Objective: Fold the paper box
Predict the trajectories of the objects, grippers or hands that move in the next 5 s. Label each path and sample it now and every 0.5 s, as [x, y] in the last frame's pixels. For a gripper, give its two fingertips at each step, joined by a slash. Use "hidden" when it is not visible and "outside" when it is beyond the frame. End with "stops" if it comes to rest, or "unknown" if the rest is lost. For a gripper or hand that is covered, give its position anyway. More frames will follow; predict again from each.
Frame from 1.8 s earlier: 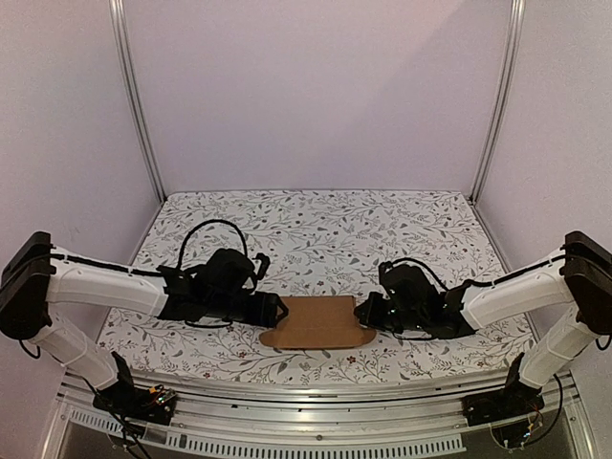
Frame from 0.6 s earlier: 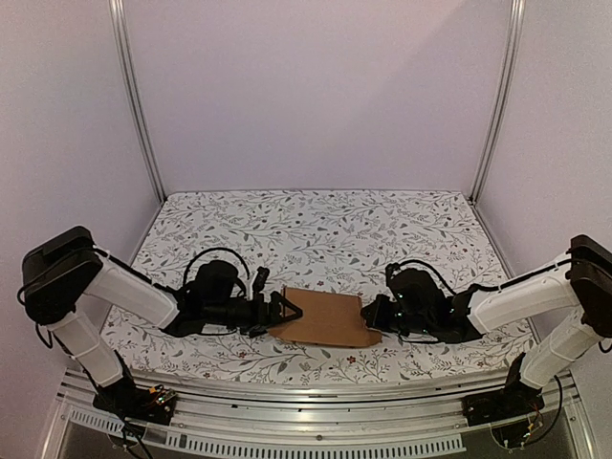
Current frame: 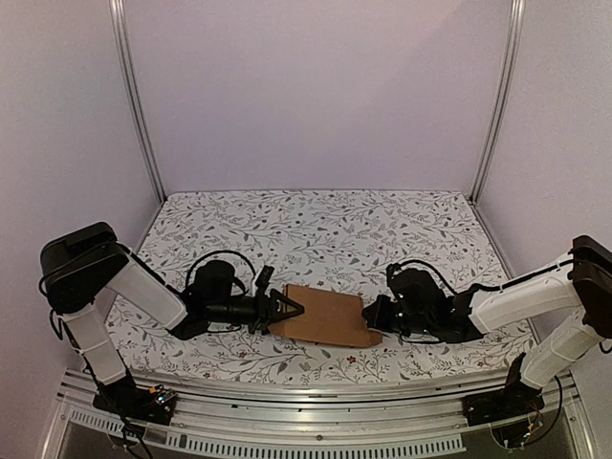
brown cardboard box: [324, 317] [322, 316] [317, 310] [296, 295] [276, 288] [267, 294] [267, 305] [268, 312] [269, 311] [281, 311] [299, 318]
robot's left gripper: [294, 318]/[303, 309] [292, 317]/[299, 308] [287, 314]/[291, 303] [268, 297]/[269, 283] [246, 290]/[244, 274] [238, 291]/[232, 276] [241, 304]/[235, 290] [241, 307]/[236, 294] [242, 306]/[236, 293] [242, 307]/[237, 289] [236, 298]/[237, 282]
robot's right gripper: [365, 313]/[365, 313] [363, 312]/[371, 314] [350, 290]/[380, 275] [359, 298]/[379, 259] [349, 320]/[357, 263] [325, 329]/[329, 278] [321, 331]/[311, 300] [318, 327]/[310, 305] [317, 326]/[312, 311] [320, 329]/[316, 312] [348, 335]/[348, 311]

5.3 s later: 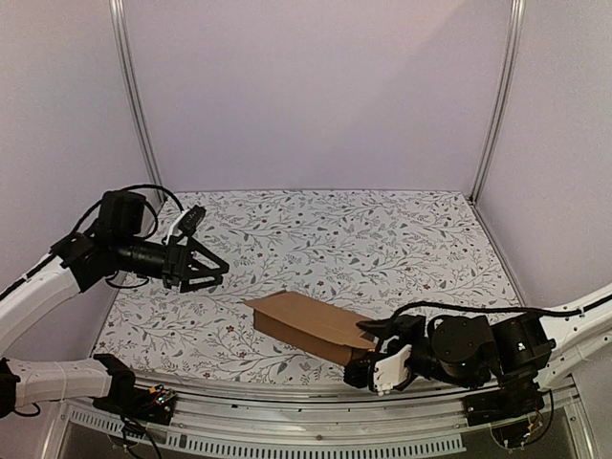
brown cardboard box: [314, 328] [313, 316] [309, 329] [309, 331] [309, 331] [307, 334] [305, 337] [303, 337] [302, 333] [301, 332] [306, 331]
robot's left gripper: [222, 279]/[227, 268] [220, 282]/[228, 280] [236, 303]/[249, 306] [252, 312]/[257, 314] [257, 310]/[257, 310] [258, 315]/[258, 315] [258, 320]/[258, 320] [260, 318]/[260, 318] stops
robot's right gripper: [356, 352]/[358, 325] [353, 347]/[355, 322] [351, 358]/[351, 337] [351, 359]/[351, 338] [350, 361]/[351, 339] [346, 367]/[348, 344] [343, 370]/[347, 348] [337, 370]/[343, 351] [337, 364]/[344, 347] stops

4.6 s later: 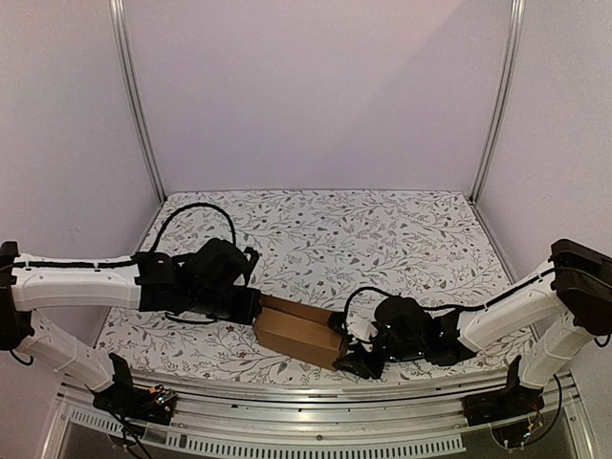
brown cardboard box: [301, 332] [308, 330] [315, 329] [321, 328] [325, 330] [327, 331] [328, 333] [328, 335] [329, 336] stops
robot's left gripper: [261, 313]/[261, 313] [260, 314]/[260, 315] [268, 329]/[268, 329] [274, 329]/[275, 329] [279, 329]/[279, 329] stops
robot's right gripper: [336, 362]/[343, 346] [335, 360]/[343, 344] [343, 344]/[360, 326] [345, 335]/[363, 316] [355, 323]/[374, 302] [368, 312]/[390, 288] [379, 335]/[403, 302] [364, 345]/[382, 316] [351, 351]/[363, 320] [350, 350]/[358, 327] [350, 354]/[356, 335]

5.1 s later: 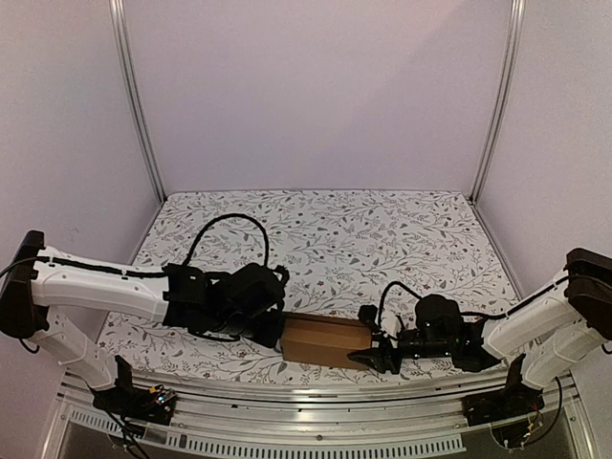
brown cardboard box: [327, 340] [324, 340] [322, 340] [321, 340] [319, 339] [316, 337] [311, 336] [308, 336] [304, 334] stops
robot's left gripper: [278, 330]/[280, 331] [256, 338]/[267, 343] [256, 324]/[268, 330] [256, 316]/[267, 322] [263, 315]/[269, 319] [268, 316]/[269, 316] [267, 317]/[268, 317] stops
robot's right gripper: [350, 354]/[356, 335] [346, 357]/[353, 338] [345, 358]/[351, 339] [343, 358]/[350, 339] [342, 357]/[348, 338] [340, 357]/[347, 338] [334, 358]/[341, 338] [330, 355]/[339, 336] [326, 354]/[336, 336] stops

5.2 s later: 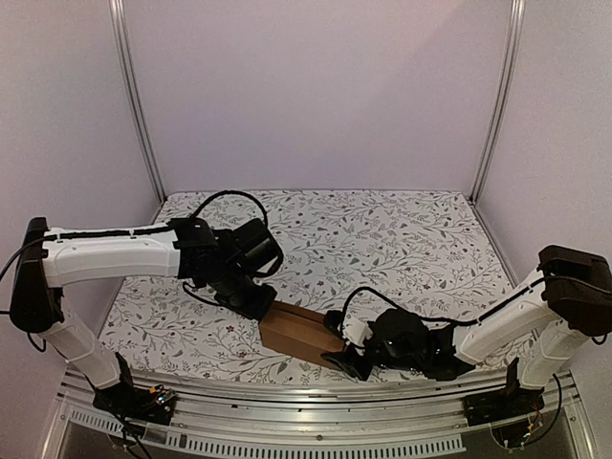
brown cardboard box: [303, 335] [304, 336] [318, 337] [325, 337] [328, 337] [330, 337] [331, 335] [331, 333] [332, 332] [336, 331] [338, 331]
robot's left gripper: [264, 315]/[264, 315] [265, 318]/[265, 318] [278, 324]/[278, 324] [283, 324]/[283, 324] [285, 324]/[285, 324] [287, 324]/[287, 325] [287, 324]/[288, 324] [287, 324]/[287, 324] [287, 324]/[287, 324] [292, 324]/[292, 324] [294, 323]/[294, 323]
robot's right gripper: [324, 353]/[334, 336] [324, 353]/[336, 333] [336, 352]/[359, 320] [369, 332]/[395, 305] [376, 324]/[393, 306] [382, 331]/[389, 323] [383, 325]/[383, 325] [377, 323]/[377, 323] [373, 321]/[373, 321] [378, 321]/[378, 321] [379, 321]/[379, 321]

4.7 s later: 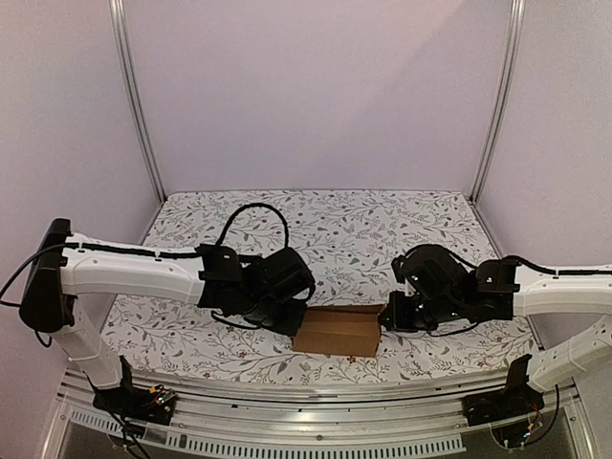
robot's left gripper: [293, 324]/[293, 324] [294, 323]/[294, 323] [296, 323]/[296, 323] [296, 322]/[296, 322] [299, 322]/[300, 322] [300, 322]/[300, 322] [301, 321]/[301, 321] [291, 322]/[304, 324] [292, 337]/[304, 340] [301, 330]/[301, 330] [305, 318]/[305, 318]
robot's right gripper: [379, 320]/[379, 320] [381, 324]/[381, 324] [382, 328]/[382, 328] [380, 329]/[392, 328] [382, 295]/[399, 292] [376, 282]/[376, 282] [362, 306]/[362, 306] [363, 314]/[363, 314] [359, 313]/[359, 313] stops

